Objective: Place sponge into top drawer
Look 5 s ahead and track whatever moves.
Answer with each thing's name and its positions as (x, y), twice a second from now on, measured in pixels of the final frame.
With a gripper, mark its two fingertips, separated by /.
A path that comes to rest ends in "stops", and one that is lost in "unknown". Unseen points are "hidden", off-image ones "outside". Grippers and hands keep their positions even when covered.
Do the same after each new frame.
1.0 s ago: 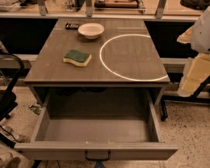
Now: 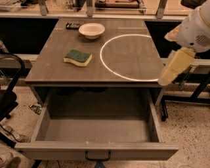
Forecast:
robot gripper with yellow fingers: (162, 83)/(166, 37) (147, 75)/(156, 33) (132, 67)/(146, 29) (115, 63)/(132, 29) (94, 65)/(109, 35) (81, 68)/(96, 43) (74, 71)/(88, 50) (74, 69)/(84, 52) (75, 66)/(81, 53) stops

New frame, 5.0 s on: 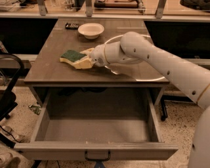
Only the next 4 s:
green and yellow sponge: (74, 58) (86, 54) (105, 59) (122, 72) (127, 93) (129, 107) (128, 109) (126, 111) (126, 113)
robot gripper with yellow fingers: (75, 66)/(81, 53) (87, 62)/(94, 48) (107, 69)/(113, 51) (124, 82)/(130, 64) (130, 102)/(133, 84) (133, 115)/(135, 99) (131, 116)/(133, 101) (130, 118)/(131, 103) (128, 119)/(130, 104)

